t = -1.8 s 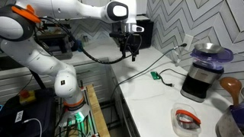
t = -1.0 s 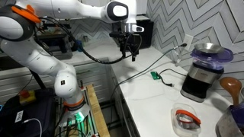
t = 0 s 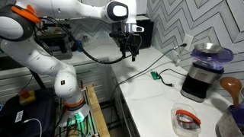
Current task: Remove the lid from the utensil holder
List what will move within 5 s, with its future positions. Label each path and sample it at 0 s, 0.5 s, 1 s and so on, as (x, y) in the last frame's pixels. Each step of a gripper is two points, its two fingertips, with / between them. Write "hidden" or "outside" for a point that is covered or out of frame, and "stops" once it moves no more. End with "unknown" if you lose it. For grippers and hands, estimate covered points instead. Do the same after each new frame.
gripper: (133, 61)/(125, 59) (133, 61)/(125, 59) (133, 61)/(125, 59) (133, 61)/(125, 59) (133, 61)/(125, 59) (137, 61)/(130, 57) (160, 68)/(153, 60) (197, 70)/(184, 63) (203, 79)/(183, 72) (210, 81)/(188, 73) outside/(211, 96)

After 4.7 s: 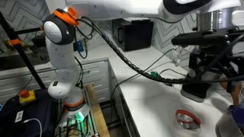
purple plastic lid: (239, 116) (239, 116) (239, 116) (239, 116) (239, 116) (239, 116) (239, 116) (238, 111) (236, 106) (233, 100) (208, 81)
gripper: (230, 92)/(199, 82) outside/(217, 100) outside/(225, 98) outside/(232, 93) outside/(237, 93) outside/(242, 98) outside outside outside outside/(242, 93) (225, 92)/(223, 90)

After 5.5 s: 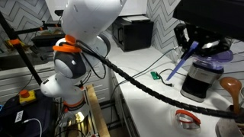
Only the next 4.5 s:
purple plastic lid: (182, 61) (177, 50) (169, 36) (153, 28) (141, 31) (133, 41) (128, 47) (130, 49) (131, 51) (131, 54)
gripper: (185, 60)/(183, 59) (178, 43)/(176, 42) (172, 36)/(171, 36) (150, 22)/(149, 22) (146, 24)/(145, 24) (136, 37)/(135, 37) (129, 47)/(129, 47) (132, 47)/(131, 47) (136, 51)/(135, 51) (133, 55)/(133, 54)

